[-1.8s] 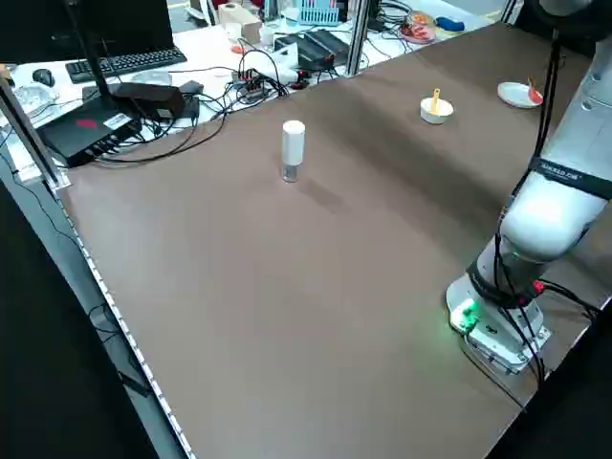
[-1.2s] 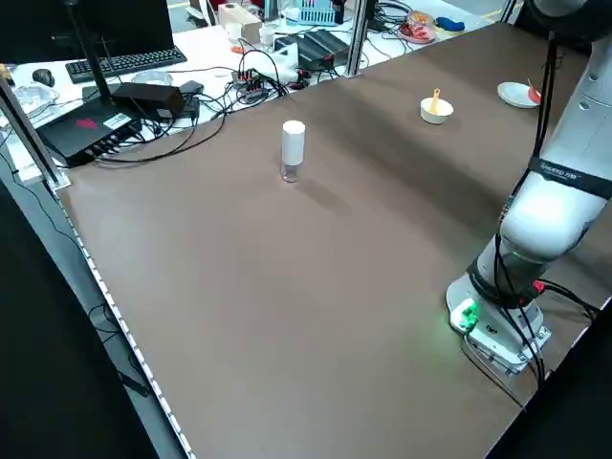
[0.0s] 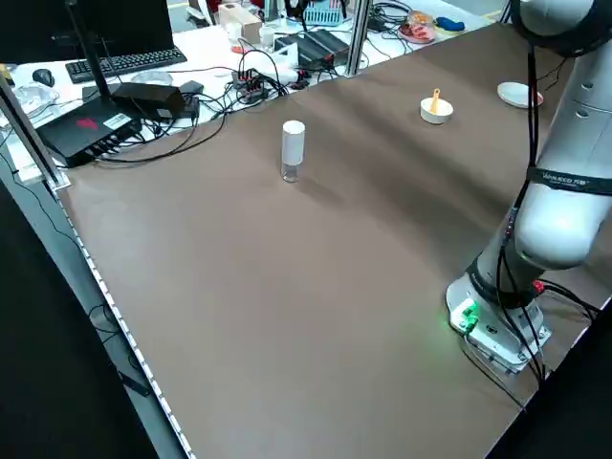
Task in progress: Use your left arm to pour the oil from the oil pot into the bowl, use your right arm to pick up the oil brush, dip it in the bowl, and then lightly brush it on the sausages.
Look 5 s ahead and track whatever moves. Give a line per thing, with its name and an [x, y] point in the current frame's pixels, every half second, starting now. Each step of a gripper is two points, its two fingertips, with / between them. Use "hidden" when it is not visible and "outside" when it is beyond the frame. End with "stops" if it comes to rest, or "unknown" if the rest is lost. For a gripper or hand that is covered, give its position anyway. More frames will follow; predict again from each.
robot's left gripper: [341, 16]/[305, 29] [315, 54]/[285, 54] [296, 80]/[272, 67] [290, 116]/[268, 99] [297, 135]/[274, 121] [295, 141]/[271, 129] [299, 153]/[276, 140] [302, 155]/[280, 142] [306, 157]/[284, 144] [308, 154]/[294, 145] [318, 125]/[304, 116]

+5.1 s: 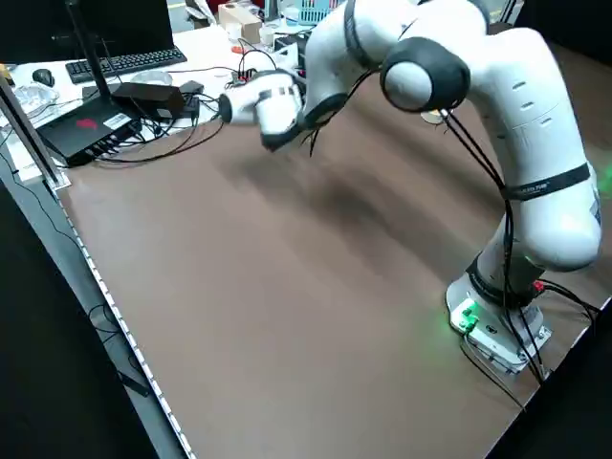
white and clear oil bottle: hidden hidden [383, 77] [401, 78] [419, 79] [418, 80] [403, 81] [391, 81] hidden hidden hidden
robot's left gripper: [324, 116]/[310, 107] [347, 93]/[332, 88] [392, 86]/[377, 82] [413, 95]/[398, 90] [425, 94]/[410, 87] [430, 94]/[416, 86] [423, 92]/[409, 85] [394, 89]/[379, 83] [366, 92]/[352, 87] [343, 99]/[331, 94] [320, 108]/[307, 100]
robot's right gripper: outside outside outside outside outside outside outside outside [525, 14]/[522, 8] [488, 41]/[486, 35] [453, 66]/[453, 63]

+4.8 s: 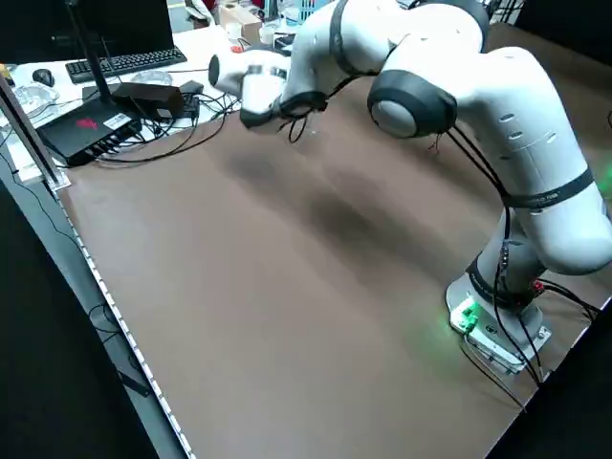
orange oil brush: hidden hidden hidden hidden hidden hidden hidden hidden hidden [479, 71] [503, 77]
robot's left gripper: [328, 104]/[315, 97] [307, 113]/[293, 103] [287, 143]/[272, 134] [287, 156]/[272, 148] [287, 158]/[271, 150] [288, 162]/[263, 150] [270, 169]/[249, 152] [295, 105]/[273, 91] [355, 76]/[329, 70] [404, 58]/[372, 58] [402, 48]/[370, 48]
robot's right gripper: [462, 61]/[461, 58] [443, 74]/[444, 73] [439, 85]/[439, 83] [437, 91]/[437, 90] [436, 95]/[437, 95] [436, 95]/[436, 95] [436, 95]/[436, 95] [434, 89]/[434, 89] [447, 75]/[447, 75] [498, 40]/[498, 40] [521, 50]/[521, 50]

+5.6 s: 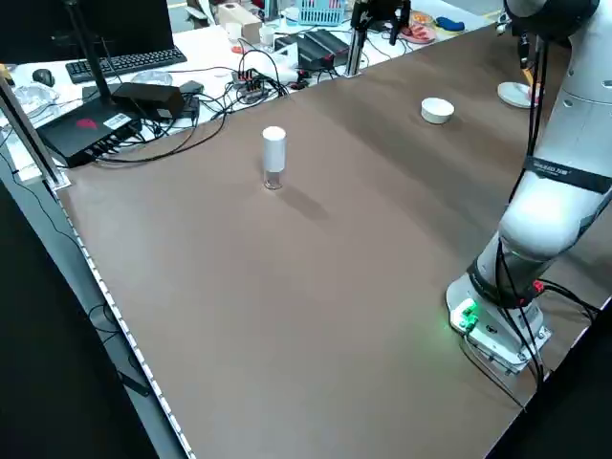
orange oil brush: [531, 84] [528, 84] [525, 83] [522, 80] [521, 79] [526, 84] [527, 86] [522, 86] [516, 85] [487, 83] [466, 89]
robot's left gripper: [392, 44]/[363, 47] [367, 49]/[339, 54] [363, 51]/[337, 54] [357, 43]/[333, 48] [364, 36]/[342, 42] [368, 15]/[347, 26] [380, 22]/[359, 33] [379, 27]/[357, 38] [377, 29]/[355, 40] [371, 31]/[349, 43] [370, 33]/[348, 44]
robot's right gripper: [525, 66]/[525, 66] [521, 73]/[522, 74] [519, 65]/[519, 65] [513, 57]/[513, 57] [515, 67]/[516, 68] [521, 74]/[521, 74] [523, 75]/[523, 75] [522, 78]/[522, 78] [510, 74]/[510, 74] [484, 66]/[484, 66] [460, 67]/[460, 66]

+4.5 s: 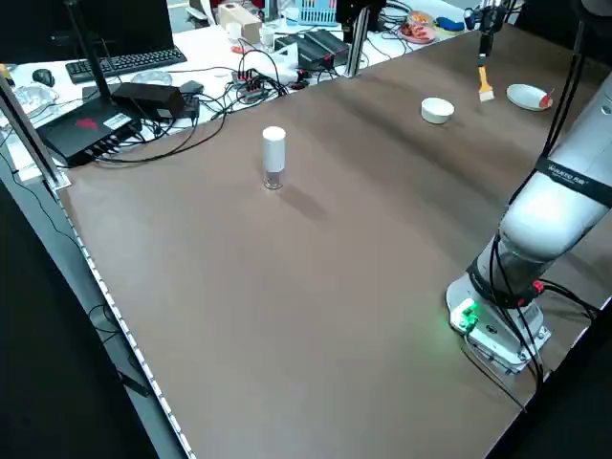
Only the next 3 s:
orange oil brush: [485, 83] [464, 89] [444, 96] [438, 100] stops
robot's right gripper: [482, 66]/[482, 66] [459, 67]/[459, 67] [448, 78]/[448, 78] [443, 88]/[443, 87] [446, 91]/[439, 86] [454, 82]/[448, 79] [491, 37]/[486, 34]

